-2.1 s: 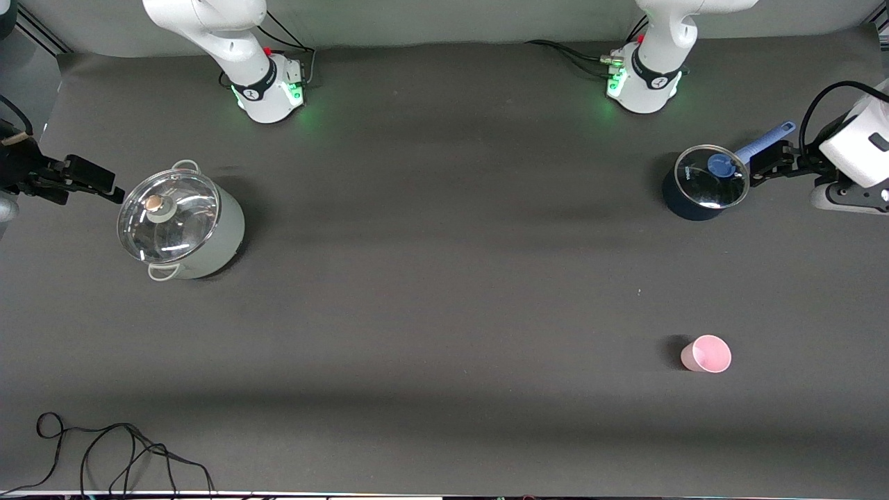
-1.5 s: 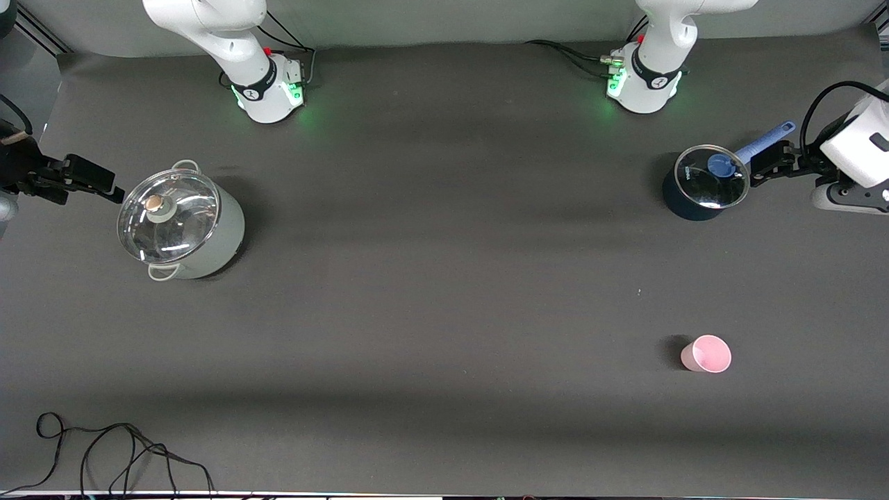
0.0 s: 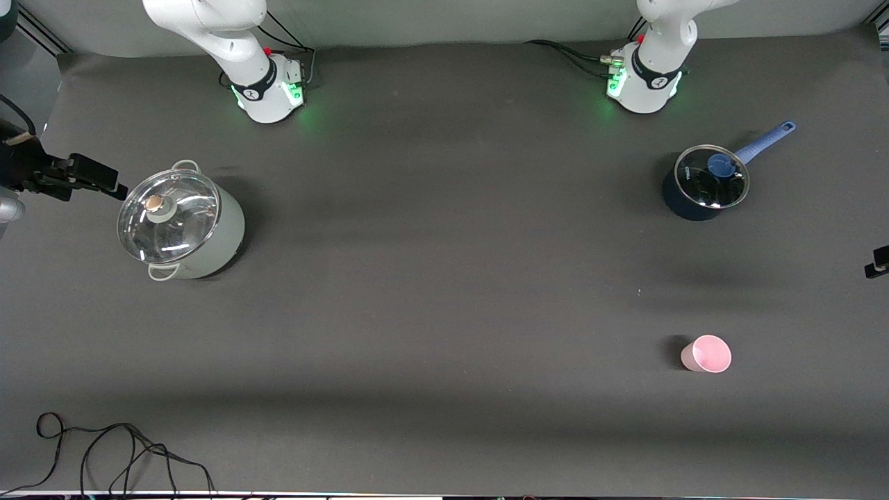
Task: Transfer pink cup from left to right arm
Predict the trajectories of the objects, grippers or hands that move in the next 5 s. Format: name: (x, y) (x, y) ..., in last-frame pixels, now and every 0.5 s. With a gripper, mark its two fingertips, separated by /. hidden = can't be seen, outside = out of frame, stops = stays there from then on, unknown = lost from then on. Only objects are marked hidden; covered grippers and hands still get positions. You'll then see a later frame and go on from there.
pink cup: (706, 354) (706, 354) (706, 354) (706, 354) (706, 354) (706, 354) (706, 354) (706, 355) (700, 356) (654, 339) (548, 278)
robot's left gripper: (868, 273)/outside (846, 303)/outside (799, 331)/(833, 365) (756, 320)/(780, 357) (728, 319)/(752, 355) (706, 329)/(733, 363) (688, 339)/(715, 372) (681, 347)/(707, 377) (682, 352)/(701, 375) (640, 349)/(660, 373) (522, 275)/(542, 300)

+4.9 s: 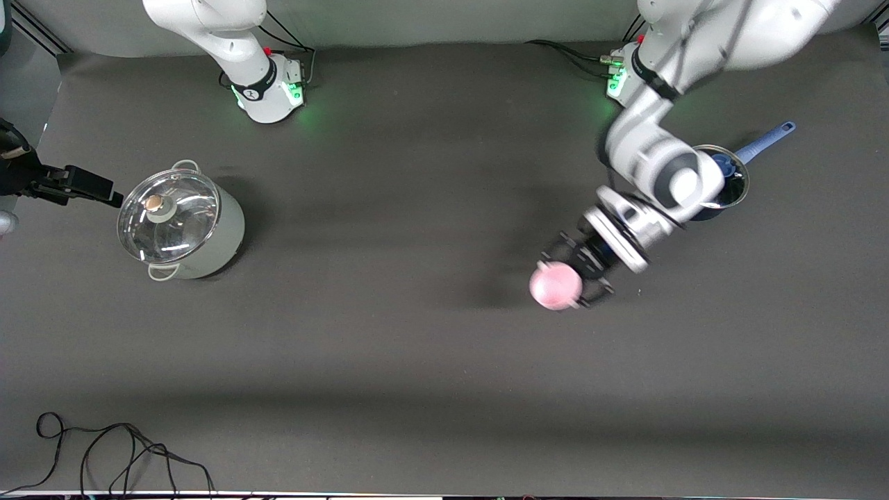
pink cup: (556, 285) (480, 222) (444, 191) (439, 188) (440, 187) (442, 186) (441, 188) (437, 191) (403, 189) (346, 183) (196, 182)
robot's left gripper: (535, 285)/(555, 310) (444, 204)/(462, 231) (425, 188)/(444, 217) (424, 186)/(442, 215) (424, 187)/(443, 215) (423, 186)/(442, 214) (424, 186)/(443, 215) (424, 186)/(445, 216) (425, 181)/(456, 223) (464, 231)/(498, 266) (509, 273)/(545, 300)
robot's right gripper: (70, 199)/(119, 202) (114, 161)/(148, 186) (211, 109)/(228, 154) (341, 98)/(367, 144) (387, 129)/(412, 174) (412, 153)/(436, 195) (422, 168)/(431, 183) (425, 173)/(427, 176) (420, 177)/(421, 179) (334, 173)/(336, 174) (173, 177)/(175, 178)

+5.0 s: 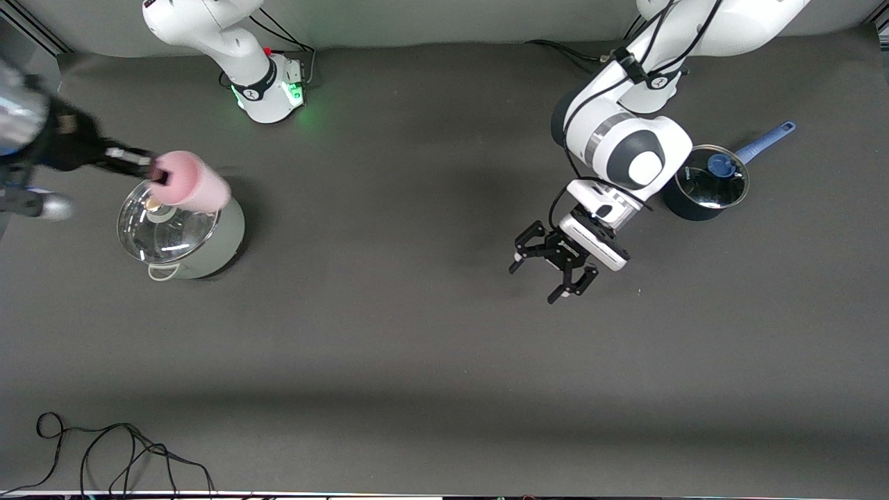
pink cup: (189, 182) (151, 217) (185, 270) (222, 288) (239, 295) stops
robot's left gripper: (511, 273)/(547, 301) (545, 298)/(583, 320) (567, 322)/(599, 332) (591, 342)/(610, 342) (614, 304)/(637, 305) (660, 259)/(694, 263) (709, 220)/(756, 225) (738, 205)/(794, 210) (768, 207)/(826, 208) (738, 219)/(795, 221) (742, 201)/(800, 203)
robot's right gripper: (166, 178)/(168, 179) (126, 216)/(128, 216) (167, 271)/(169, 271) (205, 287)/(207, 287) (224, 295)/(225, 295) (216, 297)/(231, 299) (167, 291)/(202, 291) (79, 245)/(123, 242) (45, 197)/(97, 198) (58, 206)/(110, 207) (65, 208)/(117, 208)

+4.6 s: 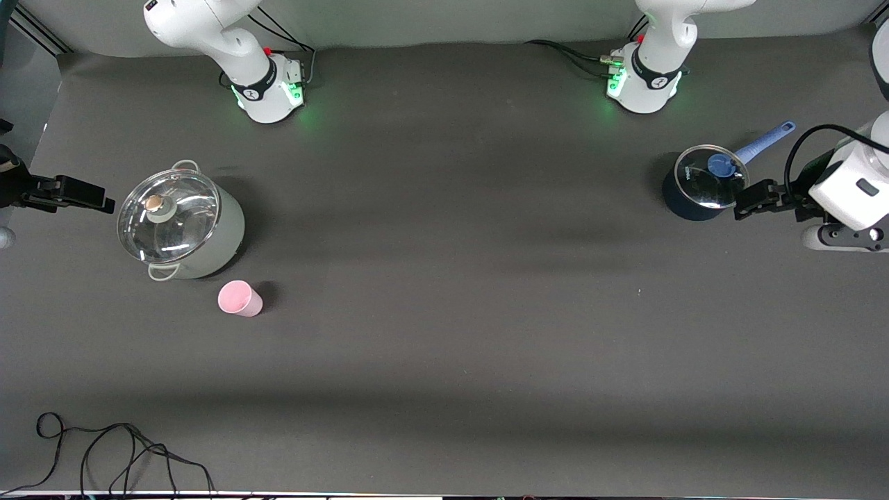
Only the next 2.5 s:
robot's left gripper: (738, 215)/(794, 217) (746, 202)/(804, 203) (754, 206)/(815, 207) stops
robot's right gripper: (58, 206)/(110, 207) (67, 209)/(119, 208) (52, 203)/(104, 200) (59, 194)/(112, 190) (81, 198)/(134, 194) (71, 196)/(125, 193)

